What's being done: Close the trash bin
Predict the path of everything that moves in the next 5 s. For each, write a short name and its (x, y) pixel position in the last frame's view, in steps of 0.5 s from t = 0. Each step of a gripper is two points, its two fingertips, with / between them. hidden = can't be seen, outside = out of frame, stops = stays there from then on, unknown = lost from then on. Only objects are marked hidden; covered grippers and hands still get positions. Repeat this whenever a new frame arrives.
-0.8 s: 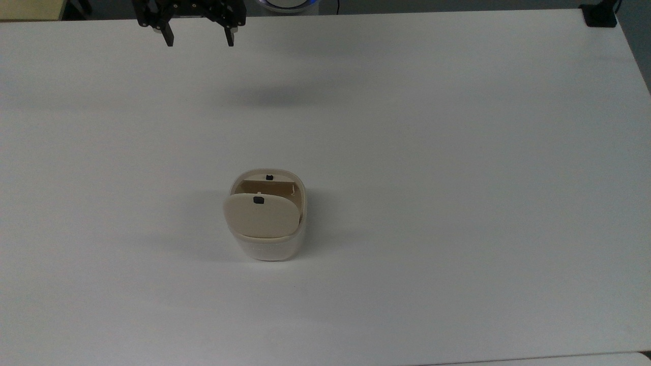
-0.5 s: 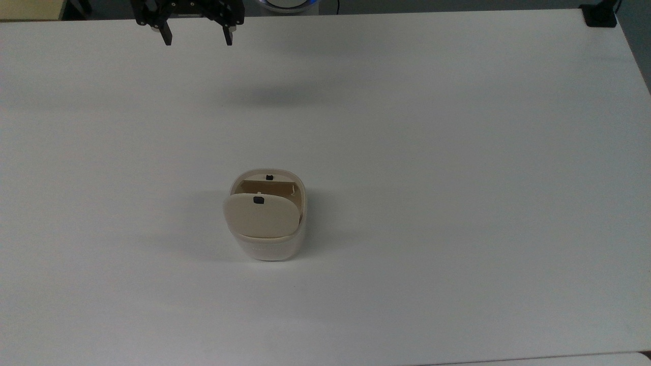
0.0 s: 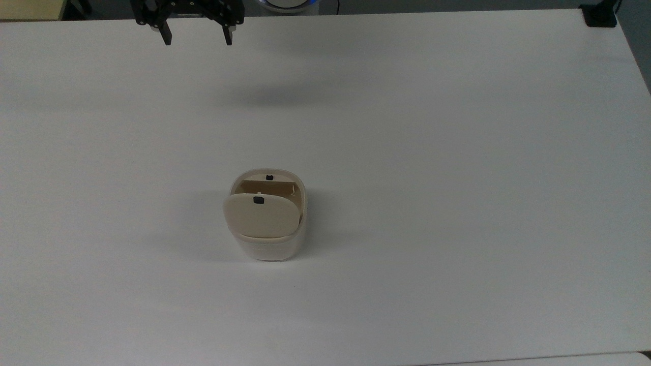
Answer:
gripper: (174, 45)/(228, 44) (176, 46)/(228, 46) (210, 65)/(225, 64) (219, 129)/(223, 129) (218, 204)/(223, 204) (233, 225)/(237, 226) (245, 197)/(248, 197) (250, 176)/(252, 176) (261, 175)/(263, 175) (262, 175)/(263, 175) (264, 181)/(266, 180)

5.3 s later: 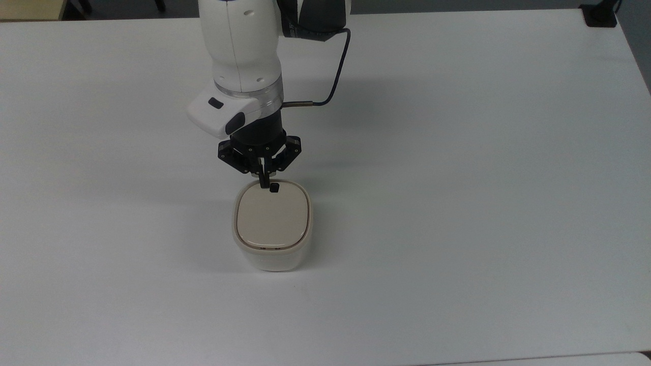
gripper: (267, 186)/(268, 186) (267, 187)/(269, 186) (267, 187)/(269, 187) (268, 187)/(270, 187) (269, 189)/(270, 188) (269, 189)/(270, 189) (265, 178)/(273, 178) (224, 117)/(269, 119) (204, 78)/(258, 83) (196, 54)/(250, 59) (223, 34)/(276, 34)

